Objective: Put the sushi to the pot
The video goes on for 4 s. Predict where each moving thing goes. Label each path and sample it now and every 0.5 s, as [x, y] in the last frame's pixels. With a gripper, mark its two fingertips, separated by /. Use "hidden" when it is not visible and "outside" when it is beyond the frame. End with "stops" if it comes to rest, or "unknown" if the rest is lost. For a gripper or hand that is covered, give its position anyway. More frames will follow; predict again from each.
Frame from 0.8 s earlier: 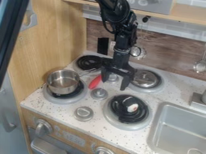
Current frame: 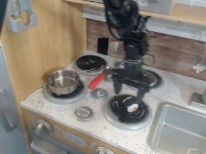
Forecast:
sushi roll: [130, 104] [130, 104] [130, 104] [131, 104] [129, 98] [100, 81] [72, 70] [69, 74] [66, 78]
black robot gripper: [117, 94]/[138, 103] [120, 97]/[140, 106] [123, 100]/[143, 110] [123, 107]/[139, 114] [122, 104]/[135, 109] [93, 86]/[105, 90] [64, 75]/[77, 78] [60, 77]/[76, 80] [55, 79]/[74, 82]

